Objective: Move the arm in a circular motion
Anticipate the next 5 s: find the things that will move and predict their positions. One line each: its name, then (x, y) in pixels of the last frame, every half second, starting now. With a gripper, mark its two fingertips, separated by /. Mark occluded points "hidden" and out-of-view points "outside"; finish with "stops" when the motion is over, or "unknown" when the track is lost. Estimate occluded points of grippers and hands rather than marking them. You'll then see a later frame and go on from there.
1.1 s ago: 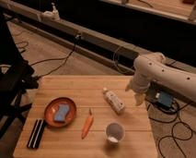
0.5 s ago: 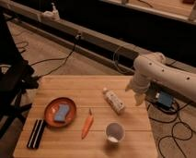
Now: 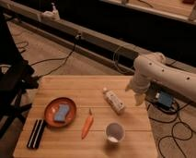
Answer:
robot's right gripper: (136, 107)/(126, 92) (136, 106)/(126, 93) (132, 101)/(129, 98) (127, 93)/(126, 92) (107, 87)/(106, 86) (92, 95)/(91, 94) (111, 108)/(110, 107) (129, 97)/(128, 96) (109, 88)/(108, 87) (97, 99)/(96, 98) (117, 110)/(116, 109)

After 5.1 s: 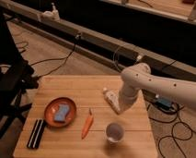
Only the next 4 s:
robot's right gripper: (122, 110)/(121, 109) (129, 95)/(128, 95) (107, 88)/(106, 87) (98, 104)/(97, 103) (119, 110)/(118, 109) (125, 95)/(125, 94) (107, 94)/(106, 94) (106, 109)/(105, 108) (127, 105)/(126, 104)

